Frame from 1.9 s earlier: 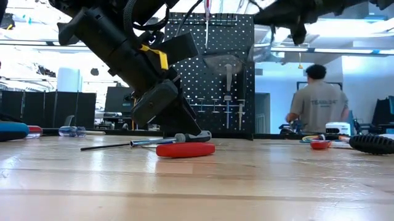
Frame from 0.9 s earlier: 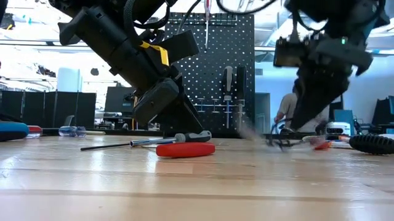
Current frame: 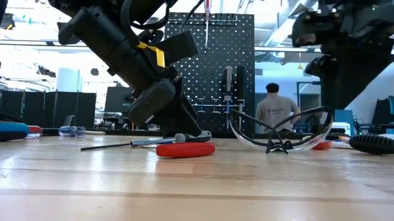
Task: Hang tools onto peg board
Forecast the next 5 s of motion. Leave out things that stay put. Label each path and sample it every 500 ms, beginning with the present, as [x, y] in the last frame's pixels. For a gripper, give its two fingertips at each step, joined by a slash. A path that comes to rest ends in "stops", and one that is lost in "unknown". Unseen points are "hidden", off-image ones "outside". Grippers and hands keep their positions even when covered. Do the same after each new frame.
clear safety glasses: [281, 130] [286, 131] [278, 126] [264, 97] [254, 42] [245, 6] [238, 12] [234, 24] [234, 32] stops
robot's right gripper: [336, 108]/[325, 110] [329, 116]/[324, 117] [329, 136]/[328, 136] [308, 113]/[308, 113] [267, 28]/[267, 29] [252, 20]/[252, 21] [238, 26]/[238, 27] [244, 36]/[244, 36] [246, 45]/[247, 48] [251, 51]/[253, 61] [281, 57]/[281, 64]

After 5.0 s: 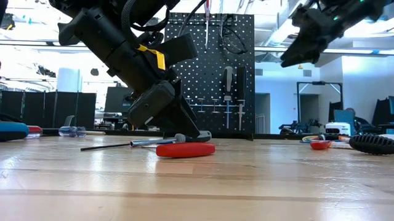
small red screwdriver: [320, 144] [320, 144] [320, 144] [301, 144] [276, 145] [271, 145] stops
long hex key with blue handle: [127, 145] [127, 145] [127, 145] [127, 145] [127, 145] [127, 145] [127, 145] [120, 144] [113, 142] stops
robot's left gripper: [193, 118]/[194, 133] [193, 118]/[195, 133] [193, 118]/[195, 133] [193, 118]/[194, 133] [188, 120]/[187, 136] [151, 100]/[152, 109] [180, 107]/[186, 107] [191, 135]/[200, 137] [197, 139]/[199, 139] [187, 123]/[194, 122] [110, 105]/[106, 112]
robot's right gripper: [281, 57]/[281, 64] [307, 79]/[299, 84] [328, 134]/[317, 132] [322, 152]/[310, 149] [294, 123]/[285, 123] [247, 88]/[241, 91] [235, 88]/[232, 91] [239, 89]/[235, 92] [240, 91]/[236, 94] [241, 92]/[237, 95] [238, 83]/[233, 88]

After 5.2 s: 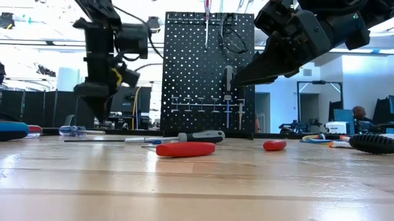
clear blue-handled screwdriver: [80, 131] [84, 131] [100, 132] [102, 132] [104, 131] [108, 130] [114, 128] [155, 98] hidden hidden hidden
robot's left gripper: [105, 115]/[98, 120] [97, 134]/[92, 136] [142, 135]/[139, 137] [130, 111]/[125, 113] [109, 89]/[112, 90] [109, 87]/[113, 87] [108, 87]/[111, 87] [104, 82]/[106, 82] [107, 78]/[109, 77] stops
robot's right gripper: [235, 79]/[231, 84] [241, 87]/[236, 91] [239, 84]/[234, 89] [206, 74]/[207, 79] [148, 116]/[155, 117] [128, 137]/[136, 136] [142, 136]/[142, 136] [195, 113]/[195, 113] [213, 31]/[213, 31] [221, 18]/[221, 19] [216, 18]/[216, 19]

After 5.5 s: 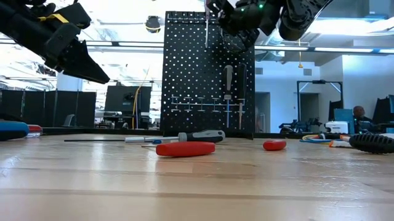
grey and black nut driver: [178, 138] [178, 138] [178, 138] [178, 138] [178, 138] [178, 138] [178, 138] [178, 138] [171, 125] [156, 95] [162, 64]
clear blue-handled screwdriver: [219, 2] [219, 3] [219, 8] [219, 12] stops
robot's left gripper: [107, 78]/[109, 77] [107, 78]/[109, 77] [107, 78]/[109, 77] [107, 79]/[109, 78] [106, 80]/[108, 79] [126, 100]/[126, 102] [145, 140]/[145, 142] [135, 154]/[135, 154] [139, 123]/[139, 123] [131, 103]/[131, 103] [141, 73]/[141, 73]
robot's right gripper: [216, 22]/[217, 23] [216, 33]/[217, 34] [211, 41]/[216, 44] [200, 53]/[212, 56] [220, 59]/[223, 62] [228, 118]/[223, 117] [254, 131]/[248, 129] [255, 131]/[249, 128] [262, 136]/[256, 132] [256, 137]/[251, 132] [207, 78]/[207, 82]

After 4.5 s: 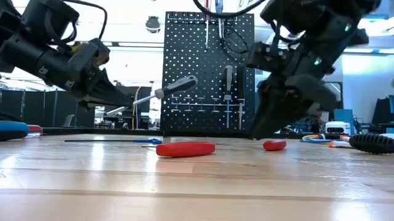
grey and black nut driver: [156, 95] [162, 64] [168, 28] [180, 14] [182, 16] [193, 24] [220, 42] [219, 63] [219, 71] [218, 80] [218, 90]
robot's left gripper: [131, 103]/[131, 103] [141, 73]/[141, 73] [148, 51]/[148, 51] [158, 41]/[158, 41] [158, 43]/[158, 43] [158, 62]/[158, 60] [154, 90]/[155, 88] stops
robot's right gripper: [256, 137]/[251, 132] [207, 78]/[207, 82] [217, 4]/[220, 16] outside/[213, 17] outside/[195, 3] outside/[184, 0] [213, 18]/[218, 18] [212, 41]/[217, 41] [212, 51]/[216, 52] [210, 63]/[215, 64] [203, 78]/[211, 78]

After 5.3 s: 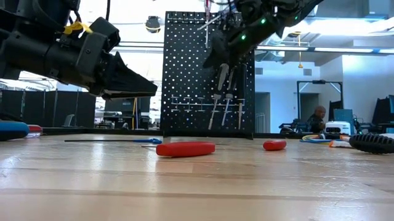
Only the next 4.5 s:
robot's right gripper: [204, 66]/[214, 68] [196, 33]/[203, 35] outside outside [233, 1]/[239, 11] outside/[236, 6] outside outside outside outside

